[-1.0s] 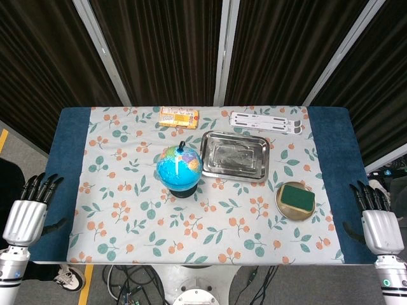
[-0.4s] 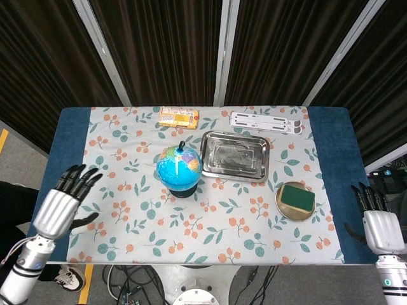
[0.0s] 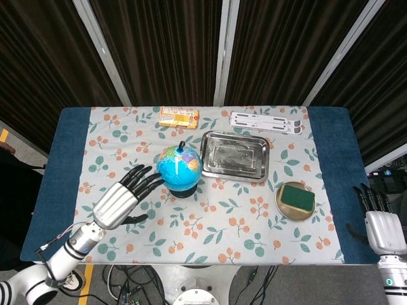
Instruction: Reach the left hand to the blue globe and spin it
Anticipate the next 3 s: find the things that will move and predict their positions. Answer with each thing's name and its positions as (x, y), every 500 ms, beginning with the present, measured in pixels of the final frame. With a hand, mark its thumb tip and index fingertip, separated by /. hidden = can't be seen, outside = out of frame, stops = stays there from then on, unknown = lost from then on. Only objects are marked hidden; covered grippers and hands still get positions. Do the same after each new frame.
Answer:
left hand: (148, 216)/(164, 181) (165, 212)/(184, 178) (161, 206)/(179, 172) (151, 202)/(165, 166) (159, 206)/(175, 171) (166, 209)/(185, 175) (161, 207)/(179, 172)

